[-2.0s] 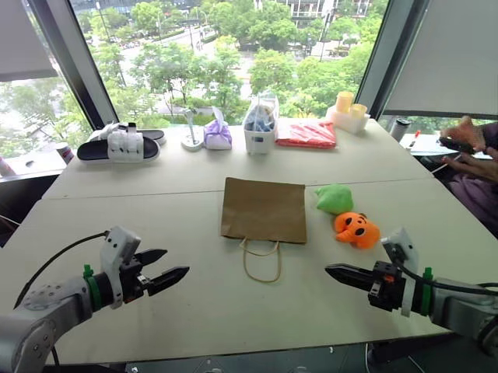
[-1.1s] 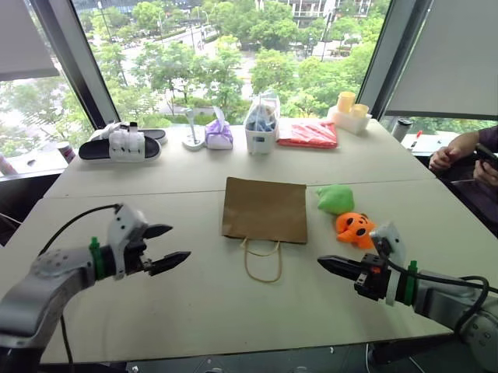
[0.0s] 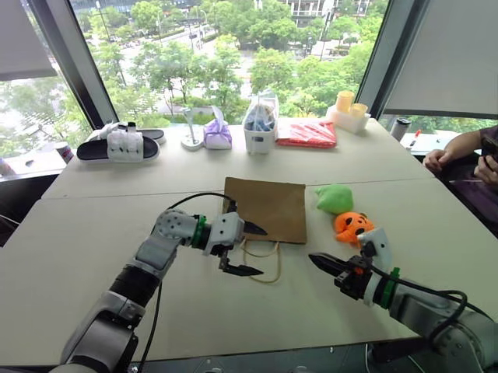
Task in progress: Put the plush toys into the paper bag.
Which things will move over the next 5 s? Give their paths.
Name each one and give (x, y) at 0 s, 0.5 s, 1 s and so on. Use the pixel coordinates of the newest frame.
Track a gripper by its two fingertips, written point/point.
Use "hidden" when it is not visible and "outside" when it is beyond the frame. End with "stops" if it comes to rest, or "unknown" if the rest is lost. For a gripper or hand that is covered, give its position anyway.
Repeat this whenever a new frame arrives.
brown paper bag: (264, 211) (263, 211) (264, 211) (263, 212) (261, 208) (262, 206) (264, 206) (266, 205) (268, 203) stops
orange plush toy: (356, 230) (356, 230) (352, 228) (351, 227) (350, 227) (350, 227) (350, 226) (350, 223) (330, 219) (283, 211) (270, 211)
left gripper: (268, 234)/(264, 273) (269, 233)/(268, 236) (286, 186)/(285, 189) (289, 157)/(288, 160) (287, 147)/(286, 150) (279, 151)/(279, 153) (278, 163)/(278, 165) (279, 157)/(280, 159) (285, 151)/(285, 153) (296, 147)/(296, 149) (280, 147)/(280, 149)
right gripper: (308, 255)/(311, 253) (294, 260)/(297, 259) (275, 232)/(279, 229) (261, 222)/(265, 220) (256, 221)/(260, 219) (274, 218)/(280, 215) (312, 212)/(320, 208) (337, 215)/(343, 212) (327, 213)/(333, 210) (281, 205)/(287, 201) (302, 194)/(317, 189)

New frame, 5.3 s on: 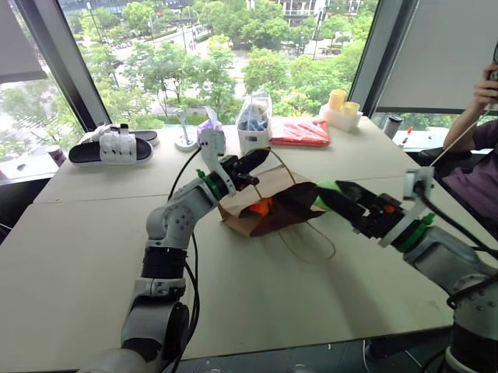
brown paper bag: (270, 202) (268, 203) (267, 200) (268, 197) (269, 199) (271, 201) (271, 203) (272, 205) (279, 205) (289, 207) (295, 211)
green plush toy: (328, 197) (328, 194) (338, 187) (331, 188) (292, 198) (283, 202) (285, 207) (286, 210) (289, 205) (295, 200) (303, 202)
left gripper: (270, 147)/(271, 149) (271, 145)/(272, 147) (271, 138)/(271, 140) (279, 126)/(280, 129) (285, 122)/(286, 124) (282, 122)/(283, 124) (283, 121)/(284, 123) (283, 124)/(284, 126) (270, 132)/(271, 135) (256, 145)/(264, 147) (247, 156)/(269, 158)
right gripper: (315, 187)/(335, 181) (328, 187)/(345, 182) (330, 188)/(341, 182) (324, 189)/(333, 185) (281, 201)/(290, 194) (309, 199)/(329, 194) (343, 226)/(355, 225) (340, 245)/(342, 243) (344, 207)/(347, 206) (346, 171)/(349, 169) (331, 176)/(333, 175)

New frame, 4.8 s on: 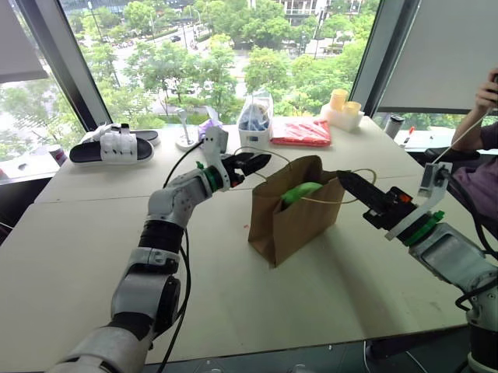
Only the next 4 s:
brown paper bag: (294, 211) (297, 211) (300, 211) (302, 212) (304, 213) (311, 213) (315, 215) (315, 215) (309, 215)
left gripper: (254, 154)/(272, 155) (236, 170)/(255, 176) (218, 195)/(232, 207) (247, 197)/(257, 207) (273, 203)/(277, 207) (287, 201)/(289, 204) (288, 195)/(292, 204) (271, 186)/(284, 213) (227, 190)/(238, 207)
right gripper: (336, 172)/(338, 170) (322, 195)/(325, 194) (307, 227)/(310, 225) (294, 227)/(297, 226) (286, 229)/(289, 227) (298, 249)/(300, 248) (315, 275)/(318, 274) (320, 265)/(322, 264) (324, 263)/(327, 261)

